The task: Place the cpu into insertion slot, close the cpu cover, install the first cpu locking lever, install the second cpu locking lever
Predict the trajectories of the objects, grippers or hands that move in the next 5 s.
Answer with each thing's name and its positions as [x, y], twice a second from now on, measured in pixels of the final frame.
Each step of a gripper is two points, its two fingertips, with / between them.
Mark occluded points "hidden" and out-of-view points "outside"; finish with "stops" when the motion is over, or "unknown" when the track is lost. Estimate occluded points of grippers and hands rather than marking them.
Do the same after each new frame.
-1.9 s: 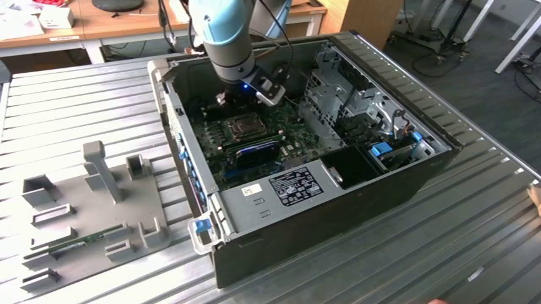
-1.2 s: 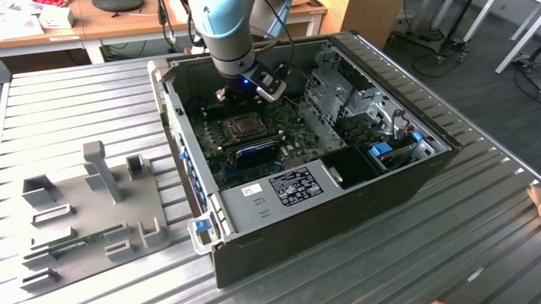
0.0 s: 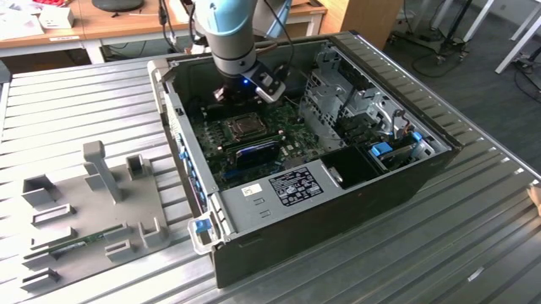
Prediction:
metal CPU socket cover: [238, 106] [239, 106] [239, 107] [239, 107] [240, 109] [241, 111] [242, 113] [243, 116] [244, 119] stops
gripper: [247, 104]/[247, 104] [243, 107]/[242, 107] [239, 110]/[239, 110] [238, 111]/[238, 111] [237, 115]/[237, 115] [236, 121]/[236, 121] [236, 122]/[236, 122] [238, 121]/[238, 121] stops

